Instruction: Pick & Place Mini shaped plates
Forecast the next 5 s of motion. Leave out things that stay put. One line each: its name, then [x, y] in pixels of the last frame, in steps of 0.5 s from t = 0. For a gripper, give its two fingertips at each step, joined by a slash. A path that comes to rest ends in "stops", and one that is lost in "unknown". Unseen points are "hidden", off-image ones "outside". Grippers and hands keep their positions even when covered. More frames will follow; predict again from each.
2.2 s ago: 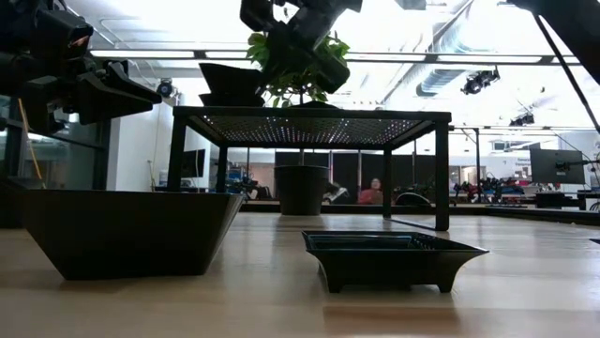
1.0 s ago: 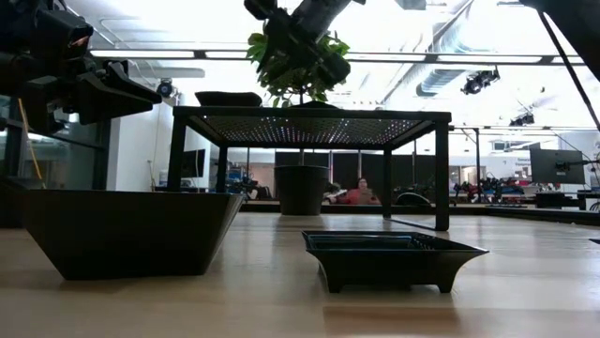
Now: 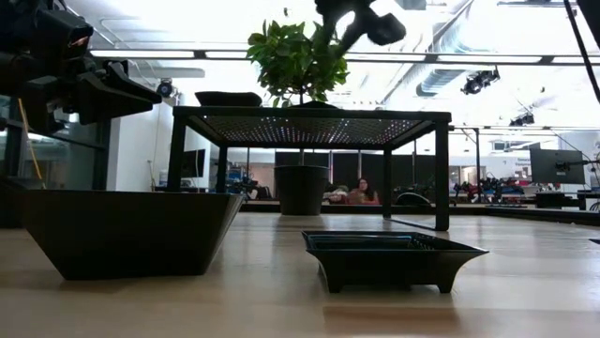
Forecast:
robot's right gripper: [326, 51]/[337, 58] [390, 25]/[398, 32] [466, 48]/[473, 56] [547, 72]/[552, 82] [592, 106]/[596, 119] outside outside outside outside outside outside

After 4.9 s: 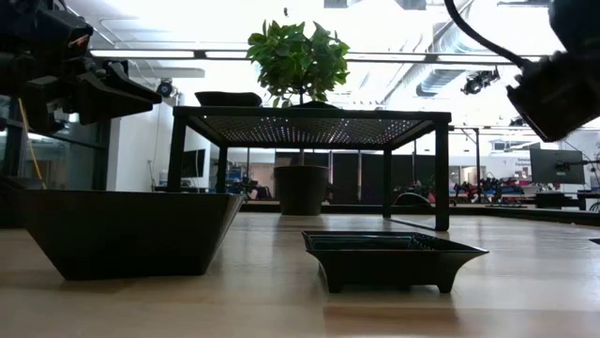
black shallow mini plate: [596, 241] [597, 241] [598, 241] [583, 222] [510, 130] [437, 37] [370, 38] [364, 77] [362, 107] hidden hidden
robot's right gripper: outside outside outside outside outside [459, 48]/[459, 49] [385, 47]/[385, 48] [375, 86]/[376, 86] [372, 110]/[373, 111] [373, 119]/[374, 120] [370, 115]/[378, 122]

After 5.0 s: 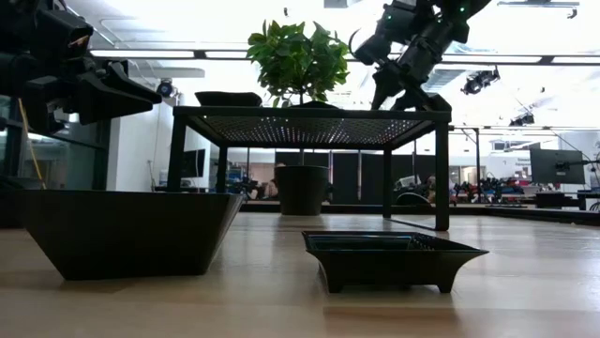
robot's right gripper: [370, 115]/[378, 122] [391, 91]/[399, 100] [420, 46]/[424, 59] [483, 30]/[481, 46] [538, 31]/[519, 52] [555, 26]/[530, 55] [598, 40]/[582, 80] [439, 120]/[457, 143] [430, 176]/[457, 195] [434, 221]/[466, 240] [429, 225]/[461, 244]

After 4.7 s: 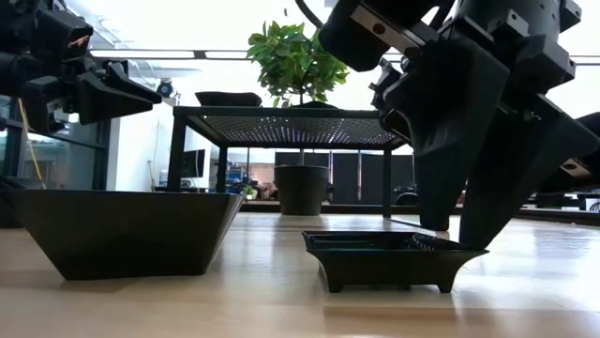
black square footed plate: [392, 260] [392, 260] [394, 258] [394, 240] [368, 78] [366, 36] [375, 67] [367, 109] hidden hidden hidden
robot's right gripper: [431, 221]/[463, 240] [422, 233]/[454, 253] [420, 243]/[435, 253] [414, 208]/[414, 209] [395, 59]/[395, 59] [392, 24]/[393, 25] [390, 64]/[390, 64] [378, 98]/[379, 99] [372, 102]/[373, 103] [398, 64]/[400, 67] [446, 65]/[447, 68]

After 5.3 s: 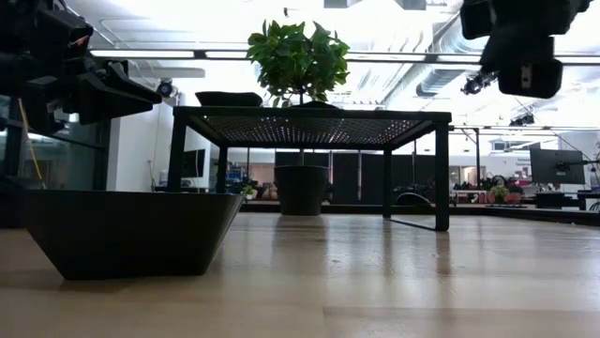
robot's right gripper: [482, 65]/[482, 69] [465, 65]/[465, 68] [464, 67]/[463, 68] [474, 38]/[474, 38] [485, 33]/[485, 33] [480, 67]/[480, 67] [481, 72]/[481, 73] stops

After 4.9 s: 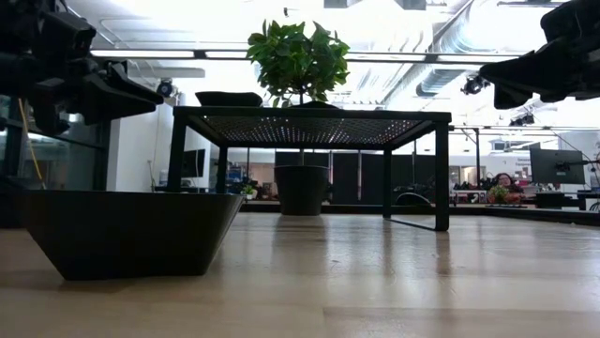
robot's left gripper: [162, 100]/[154, 106] [161, 99]/[153, 105] [162, 98]/[155, 105] [164, 59]/[160, 67] [168, 34]/[162, 41] [171, 66]/[165, 64] [168, 105]/[168, 100] [154, 143]/[159, 138] [148, 171]/[154, 165] [142, 192]/[150, 188] [144, 192]/[153, 189]

